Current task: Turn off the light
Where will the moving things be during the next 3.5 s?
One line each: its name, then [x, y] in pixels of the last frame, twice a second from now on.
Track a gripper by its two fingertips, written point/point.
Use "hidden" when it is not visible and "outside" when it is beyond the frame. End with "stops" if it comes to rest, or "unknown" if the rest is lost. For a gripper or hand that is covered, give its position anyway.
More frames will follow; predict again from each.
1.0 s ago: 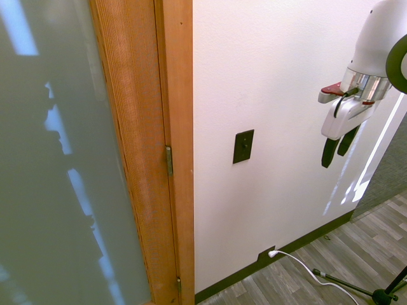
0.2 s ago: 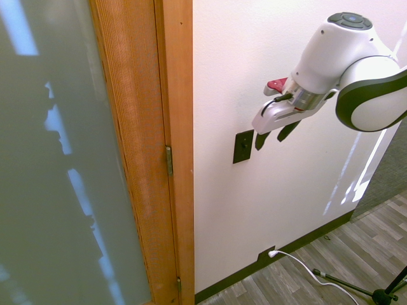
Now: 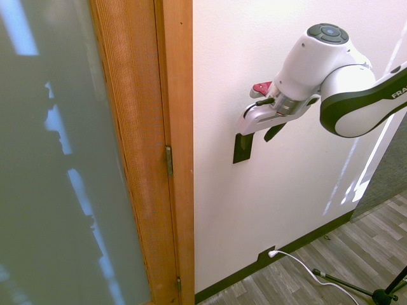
robot gripper: [244, 149]/[266, 141] [236, 149]/[259, 143] [237, 145]/[256, 141] [240, 146]/[249, 144] [249, 149]/[252, 148] [263, 154]/[266, 153] [277, 159]/[280, 158] [286, 162]/[288, 161]

